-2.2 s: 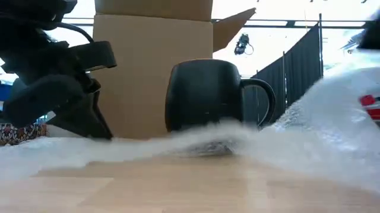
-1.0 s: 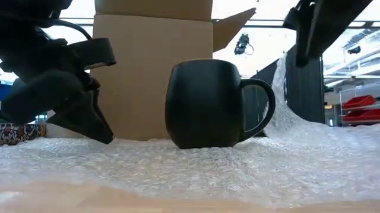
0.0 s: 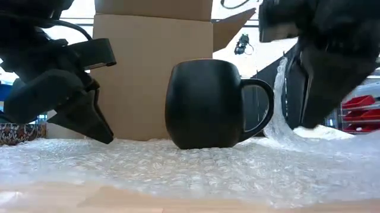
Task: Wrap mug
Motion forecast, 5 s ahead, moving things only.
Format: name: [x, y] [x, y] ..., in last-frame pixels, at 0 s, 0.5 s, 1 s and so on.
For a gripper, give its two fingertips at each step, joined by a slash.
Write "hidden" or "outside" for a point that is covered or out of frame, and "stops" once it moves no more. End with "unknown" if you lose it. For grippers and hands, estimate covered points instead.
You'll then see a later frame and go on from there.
clear bubble wrap sheet: [211, 161] [211, 161] [211, 161] [211, 161] [217, 155] [213, 135] [199, 114] [197, 116] [192, 121] [186, 127] [183, 129]
left gripper: [108, 143]/[113, 138] [108, 143]/[113, 138] [108, 143]/[113, 138] [110, 142]/[115, 137] [112, 141]/[117, 136] [112, 141]/[117, 136] [118, 131]/[122, 125] [141, 86]/[146, 79] [176, 31]/[181, 24] [189, 63]/[193, 57] [188, 65]/[193, 59]
right gripper: [292, 128]/[308, 128] [296, 72]/[302, 73] [274, 62]/[292, 58] [266, 78]/[290, 76] [260, 65]/[274, 66] [253, 43]/[257, 44] outside [201, 43]/[206, 45] [205, 56]/[210, 58] [213, 63]/[219, 65] [251, 72]/[258, 74]

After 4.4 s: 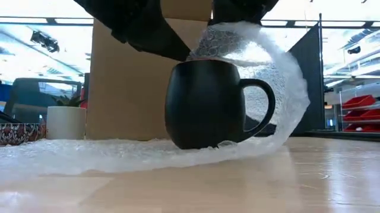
clear bubble wrap sheet: [187, 127] [184, 128] [181, 130] [181, 130] [181, 130] [181, 130] [201, 124] [220, 121] [230, 121] [235, 122] [235, 124]
right gripper: [205, 61]/[211, 63] [243, 70]/[250, 72] [282, 79]/[289, 82] [252, 48]/[258, 51] [225, 44]/[237, 46] [206, 49]/[232, 59] [196, 27]/[220, 36] outside outside outside outside

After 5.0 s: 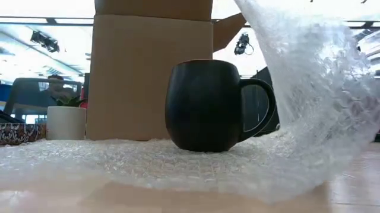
clear bubble wrap sheet: [235, 124] [223, 131] [217, 133] [217, 130] [217, 126] [213, 124] [209, 123] [207, 124] [198, 131] [194, 135] [196, 134]
right gripper: outside outside outside outside [243, 14]/[258, 17] [247, 19]/[261, 21] [254, 25]/[267, 25] [265, 33]/[277, 31] [273, 34]/[281, 34] [276, 44]/[284, 47] [271, 69]/[286, 72]

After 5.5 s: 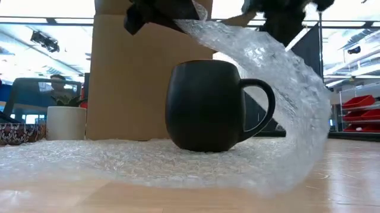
clear bubble wrap sheet: [203, 136] [206, 136] [218, 135] [223, 135] [224, 135] [226, 135] [217, 136] [208, 137] [205, 135] [205, 131] [197, 129]
left gripper: [202, 38]/[208, 31] [206, 31]/[212, 23] [217, 8]/[223, 2] outside outside outside outside outside outside outside outside
right gripper: [269, 53]/[278, 56] outside [288, 62]/[300, 61] [283, 43]/[301, 44] [275, 32]/[290, 34] [267, 21]/[279, 24] outside outside outside outside outside

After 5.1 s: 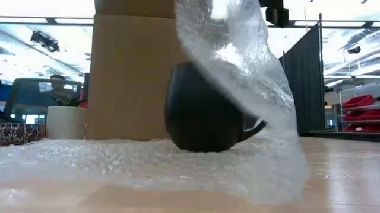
clear bubble wrap sheet: [196, 129] [211, 129] [226, 129] [234, 132] [232, 138] [232, 144] [233, 141] [235, 137] stops
right gripper: outside outside outside [337, 67]/[342, 69] [338, 72]/[345, 73] [332, 79]/[340, 77] [333, 84]/[346, 79] [319, 94]/[330, 88] [317, 75]/[338, 73] [305, 47]/[342, 60] outside

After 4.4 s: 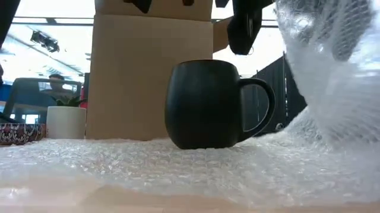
clear bubble wrap sheet: [236, 135] [236, 135] [236, 136] [236, 136] [236, 136] [236, 136] [236, 136] [236, 136] [233, 134] [215, 132] [203, 131]
right gripper: [305, 47]/[342, 60] outside outside outside outside outside outside outside outside outside [213, 48]/[228, 44]

